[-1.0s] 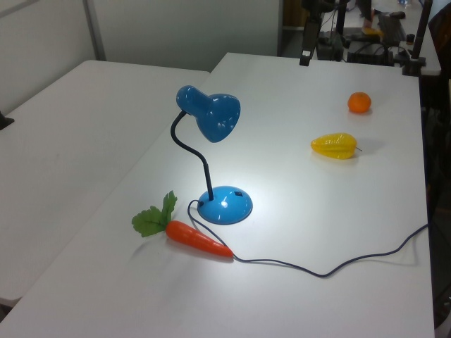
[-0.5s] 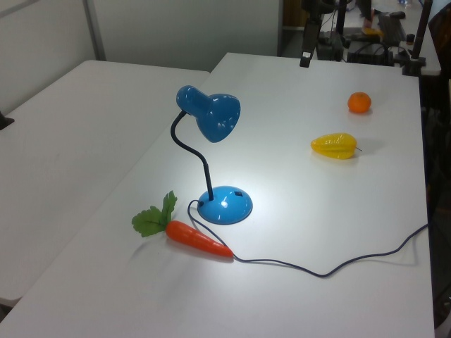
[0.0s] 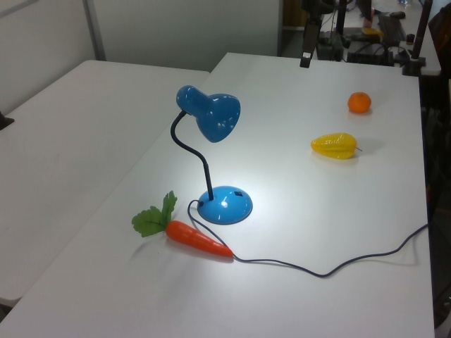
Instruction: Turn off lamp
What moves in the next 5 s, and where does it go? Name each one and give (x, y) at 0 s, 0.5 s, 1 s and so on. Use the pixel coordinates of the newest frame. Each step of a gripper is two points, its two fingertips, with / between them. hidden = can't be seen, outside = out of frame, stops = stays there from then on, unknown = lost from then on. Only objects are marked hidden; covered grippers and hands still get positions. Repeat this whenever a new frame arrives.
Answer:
gripper: (307, 57)/(304, 68) (305, 66)/(304, 70) (303, 73)/(303, 74) (301, 84)/(301, 84) (292, 106)/(292, 106) (273, 127)/(273, 127) (256, 156)/(256, 156) (246, 172)/(246, 172) (239, 186)/(239, 186) (239, 191)/(239, 191) (240, 192)/(240, 192)

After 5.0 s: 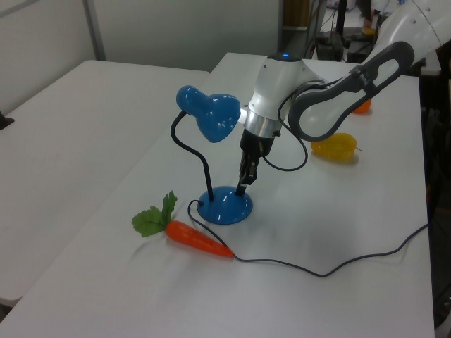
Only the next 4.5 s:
gripper: (240, 192)/(240, 192) (240, 192)/(240, 192) (243, 193)/(243, 193) (244, 193)/(244, 194) (266, 186)/(266, 186) (290, 151)/(293, 161) (313, 103)/(310, 120) (325, 66)/(317, 80) (321, 50)/(312, 61) (311, 47)/(307, 59)

